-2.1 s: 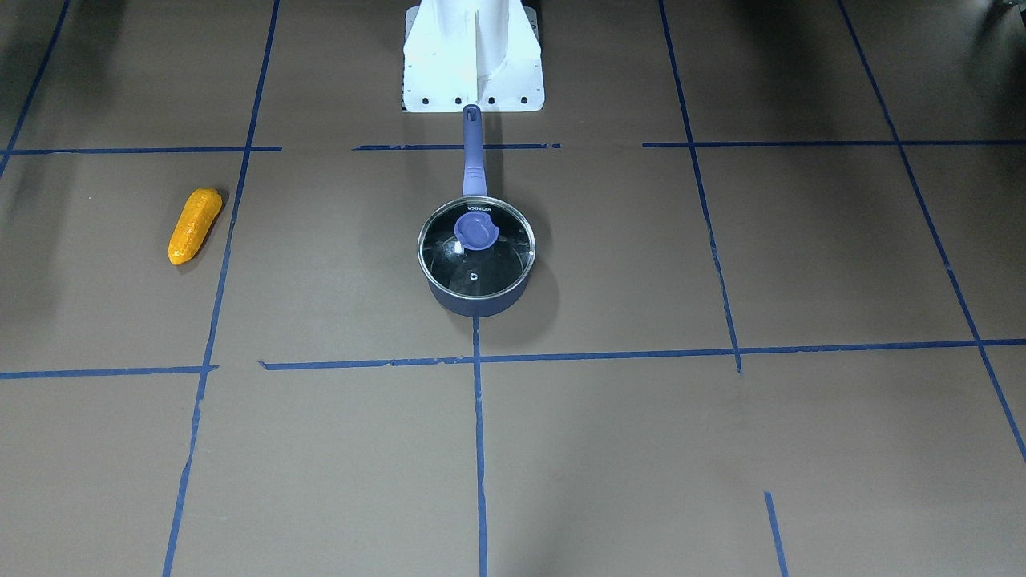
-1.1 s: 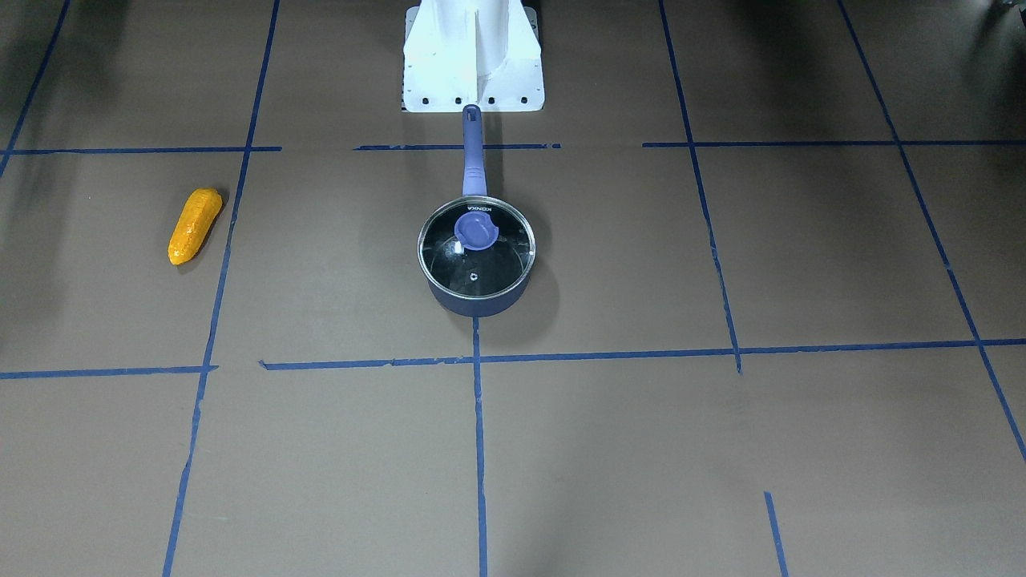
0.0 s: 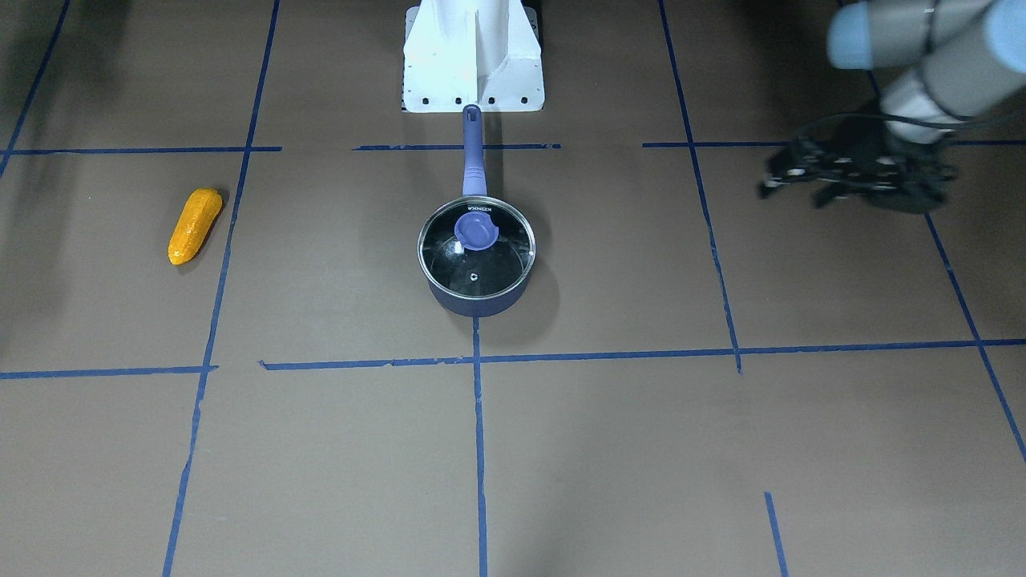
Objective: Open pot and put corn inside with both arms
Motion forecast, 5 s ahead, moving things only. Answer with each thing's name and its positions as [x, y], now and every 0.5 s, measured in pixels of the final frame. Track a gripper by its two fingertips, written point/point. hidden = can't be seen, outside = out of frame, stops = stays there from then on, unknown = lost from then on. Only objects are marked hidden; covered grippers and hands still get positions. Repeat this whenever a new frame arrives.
glass lid with blue knob: [476, 245] [476, 245] [476, 245] [476, 245] [476, 245] [476, 245] [509, 242] [583, 233] [631, 234] [653, 244] [668, 254]
robot's left gripper: [811, 203]/[760, 195] [603, 175]/[545, 169] [520, 193]/[458, 190] [503, 216]/[442, 218] [502, 227]/[443, 230] [500, 230]/[450, 233] [496, 227]/[453, 229] [577, 209]/[532, 210] [683, 217]/[640, 217] [690, 228]/[652, 229] [690, 235]/[652, 236]

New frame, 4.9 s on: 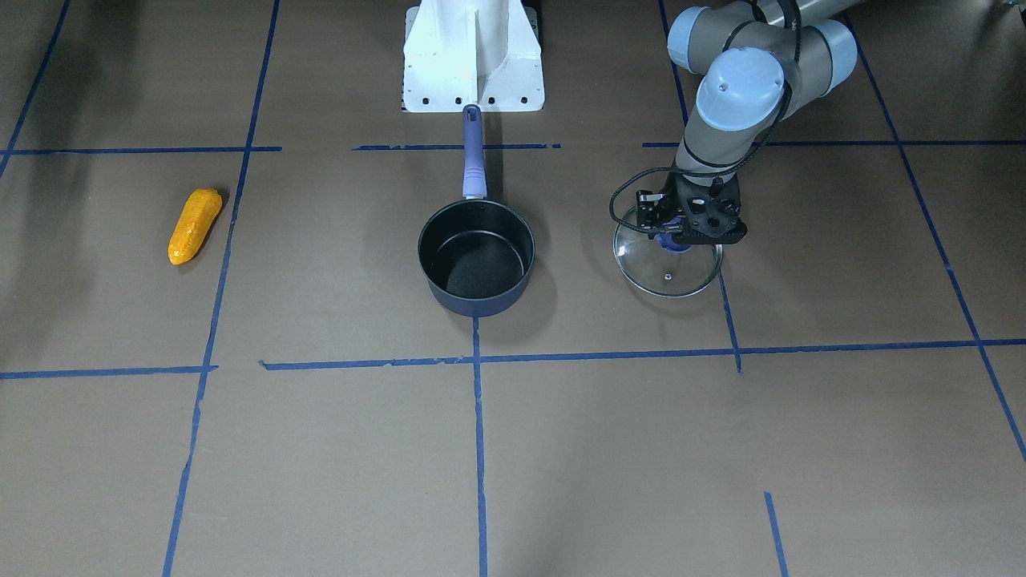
yellow corn cob: [194, 226] [194, 226] [194, 226] [194, 226] [194, 226] [194, 226] [223, 221] [287, 208] [348, 211] [408, 229] [467, 247]
robot's left gripper: [690, 235]/[651, 235] [691, 235]/[652, 236] [710, 231]/[655, 233] [774, 232]/[716, 235] [842, 225]/[782, 225] [845, 224]/[784, 223] [847, 224]/[786, 223] [855, 219]/[794, 219] stops
robot's right gripper: outside [18, 229]/outside [71, 236]/[16, 245] [150, 245]/[99, 246] [197, 239]/[149, 234] [216, 233]/[171, 227] [212, 227]/[192, 225] [251, 210]/[233, 210] [416, 204]/[396, 202] [470, 221]/[449, 218] [481, 240]/[457, 235]

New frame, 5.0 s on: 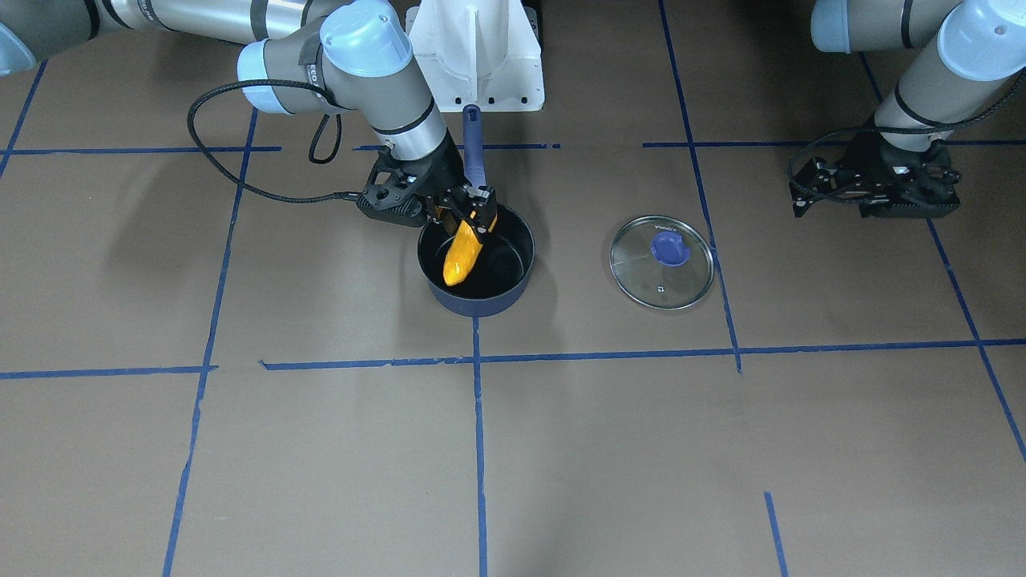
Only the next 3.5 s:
yellow corn cob: [467, 247] [482, 263] stops
robot's left gripper: [859, 213]/[797, 213] [864, 214]/[802, 211] [928, 219]/[863, 209] outside/[1005, 222] outside stops
robot's right gripper: [481, 240]/[457, 235] [456, 239]/[403, 230] [208, 269]/[153, 266] outside outside outside outside outside

